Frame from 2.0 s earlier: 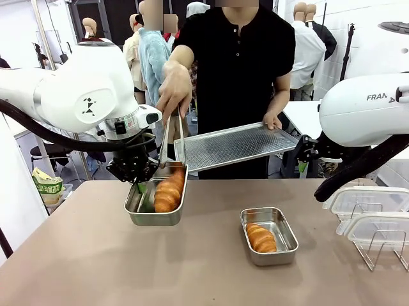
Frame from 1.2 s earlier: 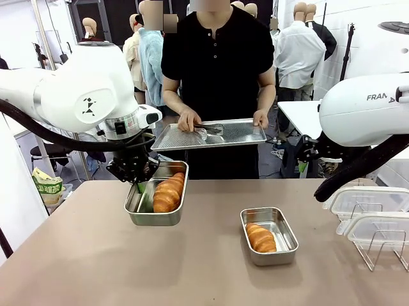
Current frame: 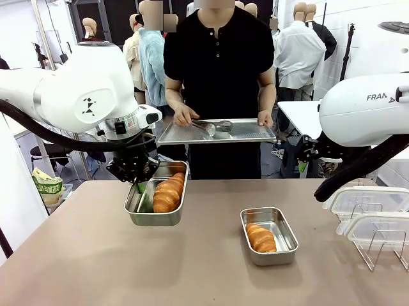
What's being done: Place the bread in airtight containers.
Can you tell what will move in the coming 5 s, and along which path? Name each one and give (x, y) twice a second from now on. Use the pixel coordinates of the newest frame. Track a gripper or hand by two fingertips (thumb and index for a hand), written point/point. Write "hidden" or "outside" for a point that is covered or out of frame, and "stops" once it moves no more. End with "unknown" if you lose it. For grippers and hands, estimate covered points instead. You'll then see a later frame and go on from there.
stainless steel container: (157, 193) (154, 203) (149, 217) (152, 217) (155, 224) (158, 227) stops
golden croissant: (169, 193) (166, 203) (160, 215) (161, 217) (164, 223) (167, 227) stops
perforated metal tray: (217, 131) (227, 128) (231, 129) (234, 131) (235, 132) (235, 131) (236, 130) (235, 129) (234, 129) (243, 129) (284, 124)
metal tongs: (211, 126) (222, 124) (226, 126) (227, 127) (228, 128) (228, 127) (229, 126) (228, 125) (227, 125) (235, 124) (275, 119)
hand on the left: (199, 117)/(190, 124) (184, 121)/(177, 129) (186, 124)/(180, 130) (186, 127)/(181, 132) (187, 128)/(181, 133) (187, 127)/(181, 133) (188, 126)/(181, 132) (187, 126)/(181, 131) (187, 126)/(181, 131) (192, 126)/(189, 132) (241, 124)/(244, 131)
hand on the right: (261, 125)/(268, 128) (271, 123)/(279, 127) (275, 125)/(282, 128) (276, 126)/(284, 130) (277, 127)/(284, 130) (277, 126)/(284, 130) (277, 126)/(285, 130) (277, 125)/(285, 128) (276, 124)/(284, 128) (281, 124)/(289, 127) (295, 116)/(303, 117)
robot's left gripper: (143, 191)/(142, 191) (142, 201)/(141, 201) (136, 220)/(135, 220) (141, 215)/(140, 216) (142, 224)/(141, 224) (145, 228)/(142, 228) (153, 224)/(137, 226) (158, 219)/(131, 222) (158, 219)/(131, 222) (158, 219)/(131, 222) (159, 214)/(131, 216)

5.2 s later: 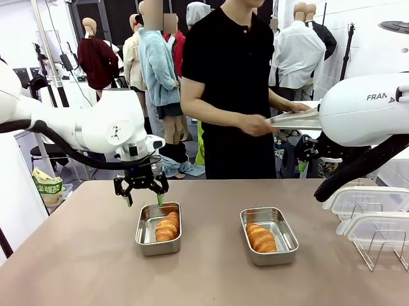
perforated metal tray: (307, 120) (325, 128) (340, 134) stops
metal tongs: (298, 116) (320, 125) (337, 132) stops
hand on the left: (271, 123)/(278, 131) (303, 130)/(307, 139) (328, 137)/(331, 146) (328, 138)/(330, 147) (270, 155)/(269, 162) (219, 168)/(216, 175) (195, 170)/(191, 177) (170, 173)/(167, 179) (182, 173)/(180, 179) (190, 176)/(186, 181) (195, 177)/(189, 181)
hand on the right: (302, 111)/(311, 110) (313, 117)/(320, 118) (320, 122)/(327, 125) (316, 124)/(322, 129) (291, 144)/(295, 149) (271, 160)/(273, 165) (265, 163)/(268, 169) (259, 166)/(263, 172) (264, 170)/(267, 177) (270, 173)/(273, 179) (275, 174)/(278, 180)
robot's left gripper: (161, 204)/(133, 205) (164, 195)/(135, 191) (159, 188)/(131, 181) stops
robot's right gripper: (338, 175)/(302, 169) (338, 175)/(302, 169) (338, 175)/(302, 169) (338, 175)/(302, 169) (341, 165)/(310, 170) (351, 172)/(345, 192) (370, 156)/(382, 185) (376, 159)/(393, 187) (377, 158)/(393, 186) (376, 158)/(392, 186) (382, 156)/(396, 185)

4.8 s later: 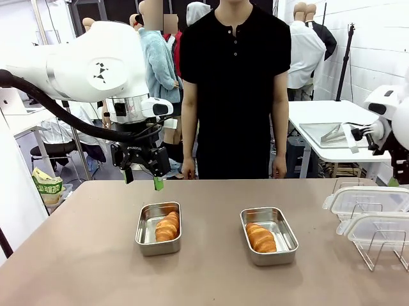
robot's right gripper: (378, 156)/(391, 184) (384, 166)/(405, 195) (377, 174)/(402, 203) (387, 201)/outside (384, 193)/(408, 220) (379, 194)/(402, 220) (379, 200)/(404, 226) (372, 208)/(397, 233) (376, 218)/(400, 242) (380, 223)/(396, 240) (384, 227)/(388, 232)

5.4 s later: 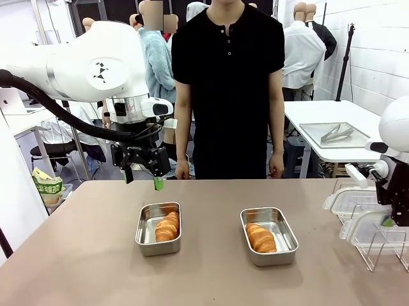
clear plastic lid: (387, 229) (391, 225) (402, 216) (407, 213) (407, 200) (403, 196) (396, 203) (391, 204) (386, 205) (390, 205) (396, 187)
clear plastic lid: (369, 201) (369, 201) (369, 201) (370, 201) (370, 194) (368, 192) (366, 197) stops
robot's right gripper: (385, 226)/(387, 228) (390, 222)/(392, 224) (408, 210)/outside outside outside (400, 198)/(402, 200) (397, 200)/(399, 202) (393, 204)/(395, 206) (385, 199)/(387, 201) (389, 200)/(391, 202) (399, 183)/(401, 185)

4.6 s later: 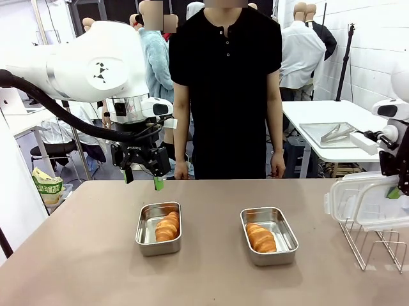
clear plastic lid: (392, 204) (398, 182) (355, 141) (313, 101) (293, 97) (278, 103) (267, 108) stops
hand on the left: (187, 177)/(183, 182) (187, 177)/(183, 182) (193, 177)/(188, 182) (198, 177)/(192, 182) (203, 164)/(202, 172) (208, 148)/(214, 161) (212, 135)/(224, 152) (212, 135)/(225, 151) (217, 133)/(229, 149) (232, 126)/(245, 136) (244, 120)/(257, 126)
hand on the right: (273, 171)/(273, 177) (274, 173)/(277, 178) (276, 171)/(278, 178) (279, 170)/(279, 177) (287, 151)/(285, 164) (297, 128)/(293, 149) (306, 109)/(299, 136) (305, 108)/(299, 135) (303, 106)/(297, 131) (296, 103)/(289, 122) (290, 101)/(281, 115)
robot's right gripper: (390, 198)/(393, 200) (400, 178)/(402, 180) (375, 128)/(377, 131) (325, 87)/(326, 90) (284, 99)/(286, 101) (272, 104)/(273, 106) stops

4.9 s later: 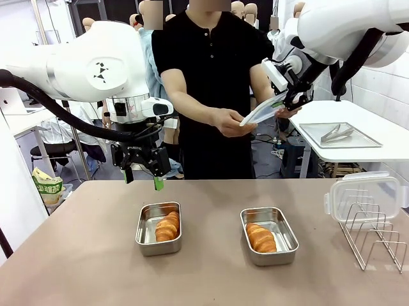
clear plastic lid: (267, 108) (267, 108) (267, 108) (263, 112) (262, 111) (262, 112) (262, 123) (263, 175) (266, 220) (270, 231) (270, 231)
hand on the left: (244, 120)/(257, 126) (244, 120)/(257, 126) (243, 120)/(256, 126) (239, 124)/(252, 129) (237, 124)/(250, 129) (236, 125)/(250, 130) (236, 134)/(247, 140) (240, 176)/(238, 185) (244, 214)/(232, 225) (248, 226)/(238, 238) (255, 222)/(249, 233)
hand on the right: (290, 101)/(282, 115) (289, 101)/(280, 115) (289, 101)/(279, 115) (286, 103)/(272, 117) (285, 103)/(269, 117) (285, 104)/(268, 119) (284, 115)/(270, 129) (281, 167)/(286, 177) (280, 211)/(299, 218) (282, 221)/(298, 226) (282, 222)/(292, 229)
robot's right gripper: (272, 106)/(273, 108) (272, 106)/(273, 108) (271, 106)/(273, 108) (265, 99)/(276, 113) (264, 96)/(284, 119) stops

